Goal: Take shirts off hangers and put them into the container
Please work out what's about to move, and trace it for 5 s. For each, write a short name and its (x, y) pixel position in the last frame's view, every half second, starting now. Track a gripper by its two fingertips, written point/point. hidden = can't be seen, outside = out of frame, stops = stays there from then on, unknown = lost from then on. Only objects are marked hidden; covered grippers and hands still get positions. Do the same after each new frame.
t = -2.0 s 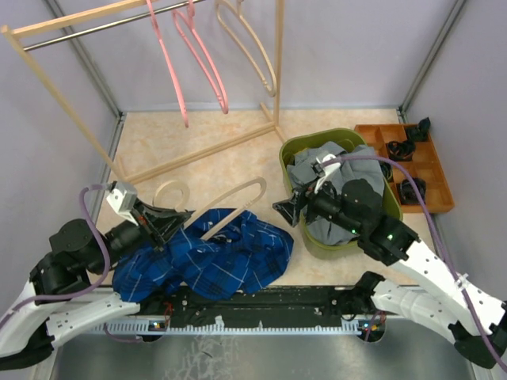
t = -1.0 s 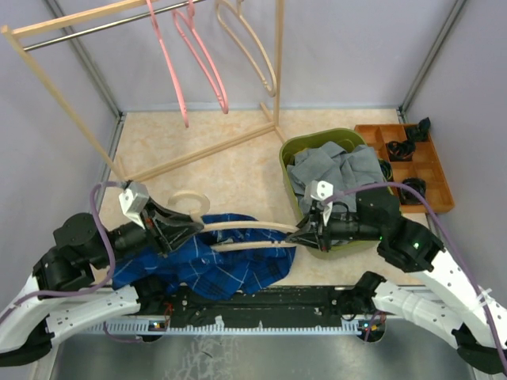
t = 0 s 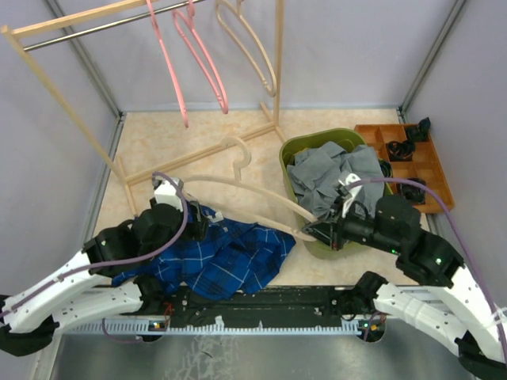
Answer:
beige plastic hanger: (241, 196) (241, 170) (197, 183) (167, 134) (137, 85) (124, 64) (124, 65) (127, 62) (126, 75) stops
robot's left gripper: (184, 218)/(209, 220) (174, 235)/(197, 227) (181, 247)/(202, 237) (188, 251)/(208, 241) (190, 248)/(210, 239) (192, 245)/(212, 237) (194, 245)/(214, 237) (194, 244)/(215, 236) (190, 243)/(212, 235) (192, 242)/(216, 236) (194, 236)/(216, 229)
robot's right gripper: (303, 226)/(304, 226) (304, 208)/(305, 207) (273, 209)/(273, 208) (222, 176)/(223, 176) (166, 129)/(167, 128) (163, 124)/(164, 124) (160, 119)/(161, 118) (149, 125)/(162, 119) (187, 177)/(211, 154) (231, 231)/(252, 214) (231, 247)/(255, 235)

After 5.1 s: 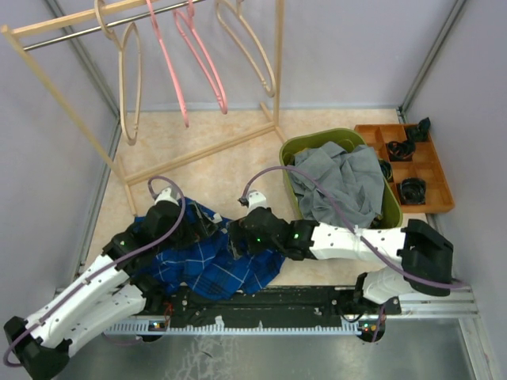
blue plaid shirt: (211, 249) (214, 246) (217, 242) (234, 235) (241, 242) (241, 242) (241, 245) (242, 249) (264, 211) (311, 182) (328, 174)
robot's left gripper: (194, 235)/(216, 227) (181, 225)/(202, 213) (172, 225)/(195, 213) (171, 226)/(193, 214) (172, 228)/(195, 217) (177, 228)/(201, 219) (179, 228)/(202, 219) (176, 226)/(199, 218) (177, 226)/(200, 218) stops
robot's right gripper: (229, 247)/(253, 236) (207, 235)/(233, 226) (224, 228)/(228, 227) (240, 196)/(240, 196) (244, 260)/(255, 250) (240, 248)/(264, 233) (242, 253)/(256, 244) (253, 251)/(255, 250) (279, 211)/(281, 210) (326, 180)/(328, 179) (341, 177)/(343, 176)

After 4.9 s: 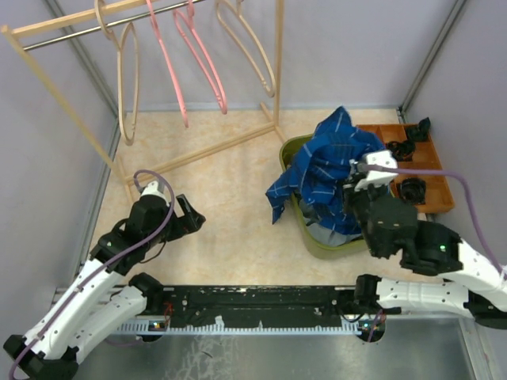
blue plaid shirt: (329, 173) (325, 187) (324, 187) (325, 186) (328, 185) (332, 183) (334, 182) (334, 182) (338, 185) stops
robot's right gripper: (344, 173)/(346, 173) (339, 198)/(341, 198) (328, 186)/(353, 189) (302, 190)/(320, 186) (259, 231)/(282, 215) (258, 222)/(285, 215) (267, 214)/(283, 213) (269, 195)/(269, 195) (331, 171)/(332, 171) (332, 193)/(349, 197) (340, 173)/(364, 181)

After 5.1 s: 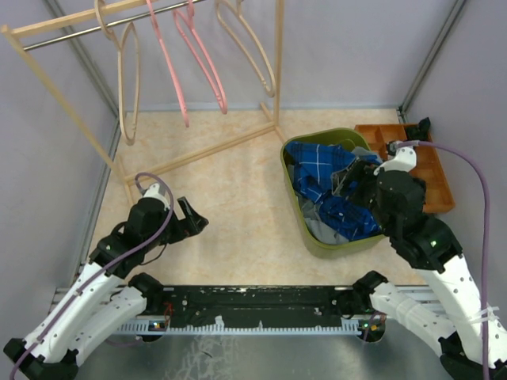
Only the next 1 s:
robot's left gripper: (184, 229)/(206, 221) (160, 213)/(185, 201) (148, 208)/(176, 197)
robot's right gripper: (334, 174)/(357, 180) (345, 179)/(373, 182) (339, 184)/(369, 186)

